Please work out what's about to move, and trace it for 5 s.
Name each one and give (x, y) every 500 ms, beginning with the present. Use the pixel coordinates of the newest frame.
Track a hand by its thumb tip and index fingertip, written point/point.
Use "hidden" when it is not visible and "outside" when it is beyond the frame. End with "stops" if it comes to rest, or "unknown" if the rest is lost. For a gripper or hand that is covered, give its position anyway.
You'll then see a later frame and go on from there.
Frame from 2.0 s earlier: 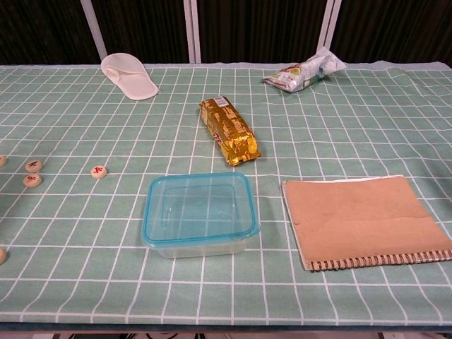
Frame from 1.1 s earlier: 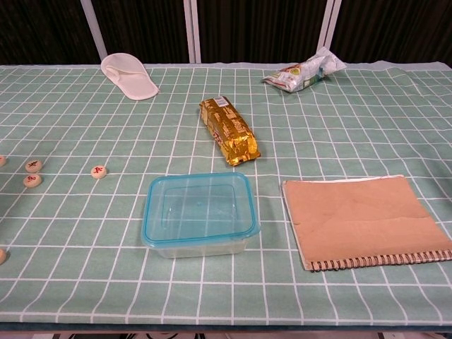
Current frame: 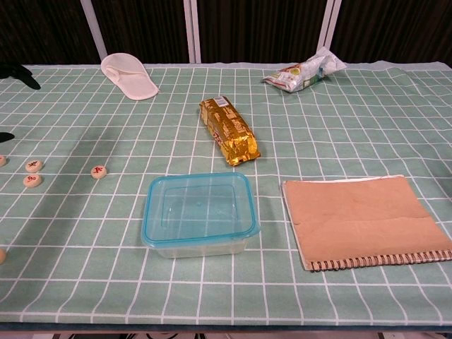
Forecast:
round wooden chess piece with dark character: (33, 166) (33, 166) (33, 166) (33, 166) (33, 166) (33, 166) (36, 166) (35, 160) (17, 171) (26, 174) (32, 176)
left robot hand: (13, 136)/(39, 88) (26, 154)/(44, 123) (25, 166)/(38, 142) (28, 172)/(37, 157) (31, 172)/(39, 158) (29, 172)/(35, 158) (32, 172)/(40, 159) (30, 167)/(37, 153) (11, 179)/(20, 164) (20, 182)/(30, 167) (26, 183)/(36, 168)

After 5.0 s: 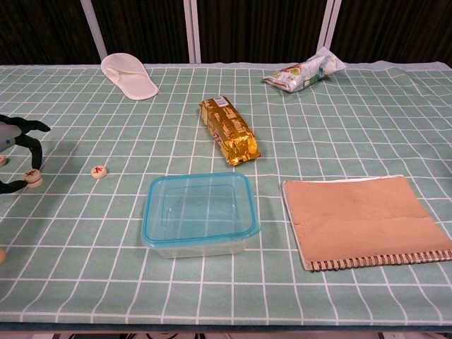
round wooden chess piece with red character: (99, 172) (99, 172) (99, 172) (99, 172) (99, 172) (99, 172) (99, 172) (99, 172) (99, 172) (75, 163) (26, 162)
left robot hand: (26, 183)/(36, 168) (27, 184)/(38, 170) (22, 181)/(37, 164) (47, 159)/(64, 137) (76, 158)/(92, 137) (89, 172)/(102, 156) (92, 177)/(101, 163) (95, 178)/(102, 165) (95, 179)/(103, 166) (70, 169)/(80, 156) (20, 169)/(31, 155)

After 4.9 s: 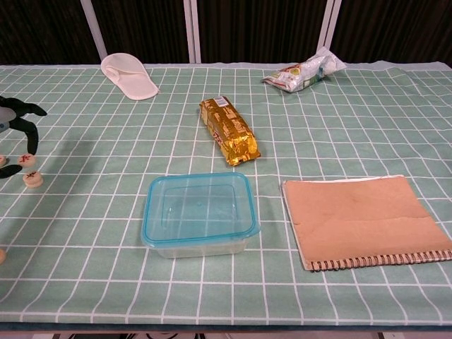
round wooden chess piece with red character: (27, 160) (20, 167) (27, 170) (28, 172) stops
left robot hand: (21, 167)/(32, 153) (14, 174)/(25, 160) (21, 177)/(31, 163) (23, 179)/(34, 166) (21, 179)/(34, 165) (18, 177)/(32, 162) outside outside outside outside (0, 172)/(1, 157)

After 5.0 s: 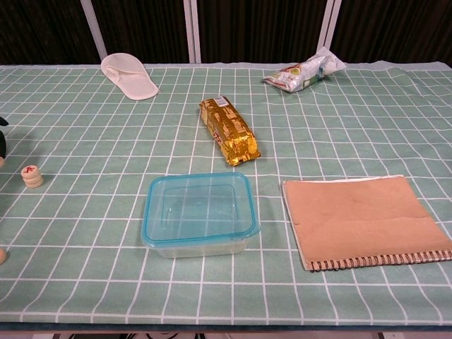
round wooden chess piece with red character: (0, 162) (0, 164) (0, 163) (5, 156) (14, 161) (22, 166) stops
left robot hand: (0, 172)/(1, 157) (0, 172)/(2, 159) (0, 171)/(1, 159) (3, 164)/(12, 151) (12, 169)/(24, 156) (20, 173)/(33, 160) (23, 176)/(35, 163) (21, 175)/(33, 162) (22, 175)/(36, 161) (27, 174)/(43, 157) (23, 188)/(44, 167)

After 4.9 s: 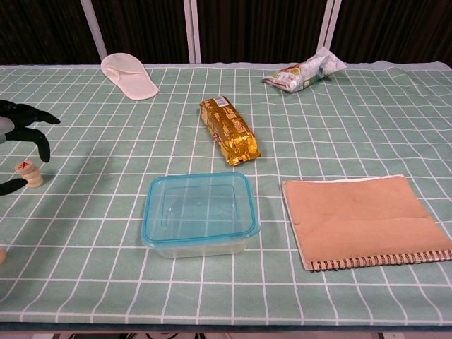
round wooden chess piece with red character: (1, 256) (1, 256) (1, 256) (1, 256) (1, 256) (1, 256) (1, 257) (2, 245) (5, 193) (8, 153) (14, 155)
left robot hand: (26, 182)/(46, 161) (2, 232)/(28, 209) (0, 257)/(22, 232) (0, 263)/(16, 238) (0, 266)/(11, 242) (0, 269)/(11, 247) (0, 269)/(7, 249) (0, 256)/(9, 238) (0, 202)/(15, 185) (2, 162)/(15, 147) (9, 164)/(21, 149)

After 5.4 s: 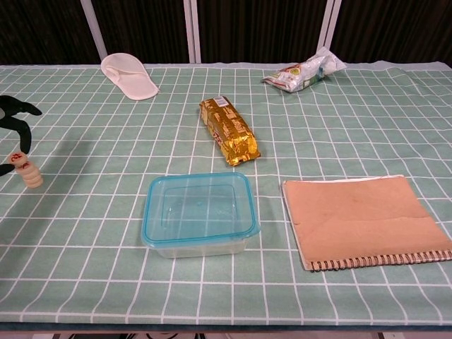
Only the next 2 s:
left robot hand: (13, 167)/(25, 153) (18, 169)/(29, 155) (16, 170)/(29, 155) (9, 159)/(26, 131) (0, 141)/(19, 95)

